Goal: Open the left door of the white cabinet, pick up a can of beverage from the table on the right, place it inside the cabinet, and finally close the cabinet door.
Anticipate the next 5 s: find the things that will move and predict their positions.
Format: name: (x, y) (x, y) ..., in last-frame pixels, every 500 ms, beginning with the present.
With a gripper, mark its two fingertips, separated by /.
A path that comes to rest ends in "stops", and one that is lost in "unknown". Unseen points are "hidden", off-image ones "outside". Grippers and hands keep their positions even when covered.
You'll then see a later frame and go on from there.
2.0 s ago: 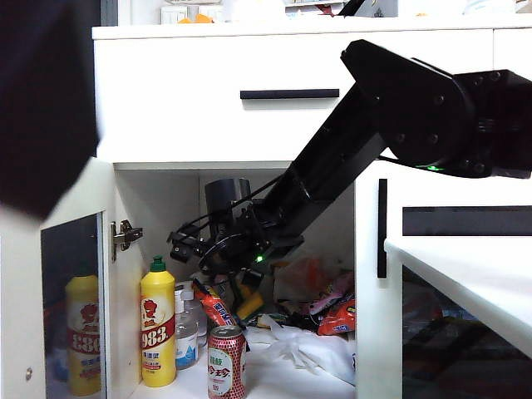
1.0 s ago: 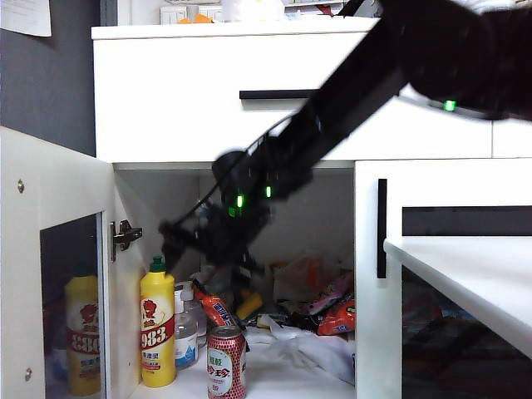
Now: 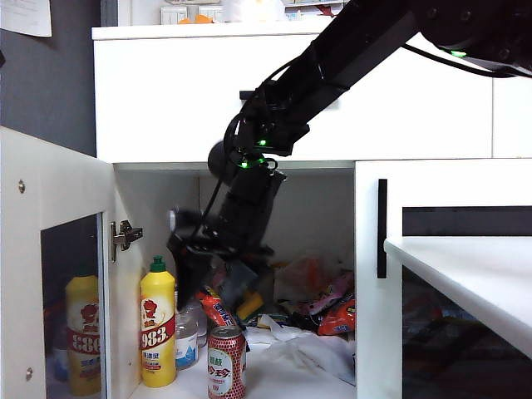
white cabinet door with glass panel: (53, 273) (53, 273) (53, 273) (53, 273) (53, 273) (53, 273) (53, 273) (53, 273) (59, 272) (119, 270) (151, 272)
robot's left gripper: outside outside/(4, 22) outside outside outside outside outside (3, 114)/(4, 114) (21, 147)/(22, 148) (94, 137)/(96, 137) (146, 145)/(148, 145)
robot's right gripper: (169, 312)/(212, 310) (205, 233)/(250, 243) outside outside outside outside outside outside stops

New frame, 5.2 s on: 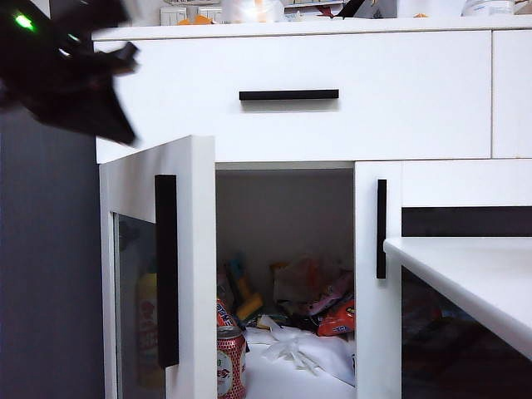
white cabinet door with glass panel: (161, 273) (162, 273) (176, 274) (207, 276) (220, 277) (227, 279) stops
robot's left gripper: (133, 140)/(135, 140) (108, 140)/(110, 140) (147, 174)/(148, 174) (181, 176)/(182, 176) (211, 176)/(213, 175) (227, 182)/(228, 182) (241, 184)/(242, 184) (247, 185)/(249, 185) (252, 186)/(254, 186) (252, 185)/(254, 185) (220, 83)/(221, 82)

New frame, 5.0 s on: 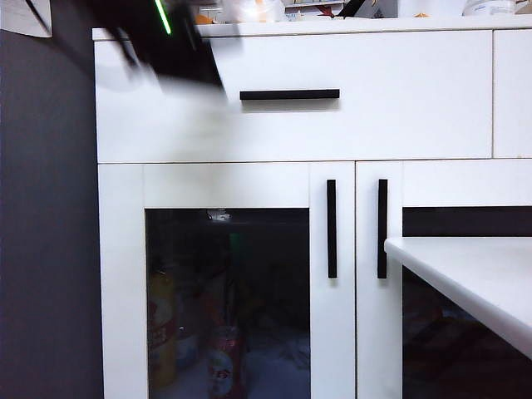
robot's left gripper: (220, 85)/(221, 85) outside outside outside outside outside outside outside outside outside unknown
robot's right gripper: outside outside outside outside outside (488, 91)/(489, 91) (500, 169)/(501, 170) (530, 160)/(530, 160) outside outside unknown

